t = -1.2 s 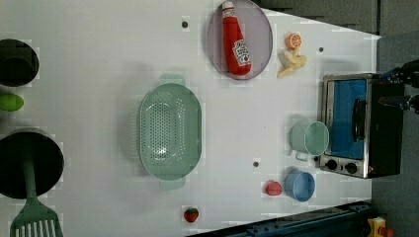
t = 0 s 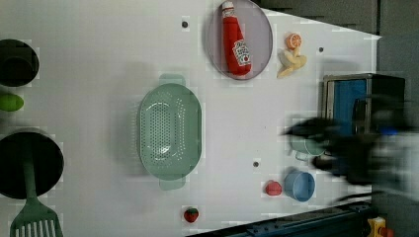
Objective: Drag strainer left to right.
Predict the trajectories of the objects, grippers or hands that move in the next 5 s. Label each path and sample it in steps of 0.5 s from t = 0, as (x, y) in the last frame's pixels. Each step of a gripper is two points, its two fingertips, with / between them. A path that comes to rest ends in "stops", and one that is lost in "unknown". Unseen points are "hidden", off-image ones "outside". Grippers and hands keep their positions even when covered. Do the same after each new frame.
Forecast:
green oval strainer: (170, 132) (170, 132) (170, 132) (176, 132) (183, 132) (190, 132) (211, 128) (236, 124) (257, 122) (273, 123) (278, 124)
black robot gripper: (282, 134)/(312, 162) (192, 150)/(212, 182) (170, 134)/(181, 167) (175, 127)/(183, 159) (185, 125)/(190, 157) (194, 124)/(198, 154) (215, 119)/(216, 147) (238, 114)/(239, 142) (258, 113)/(258, 140) (273, 114)/(273, 140) (282, 114)/(285, 140)

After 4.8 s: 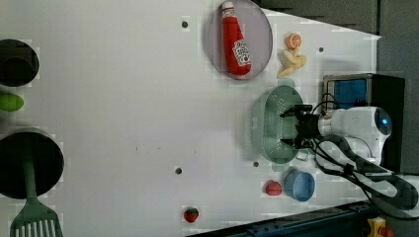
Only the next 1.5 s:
black robot gripper: (280, 115)/(280, 140) (285, 113)/(292, 139) outside outside

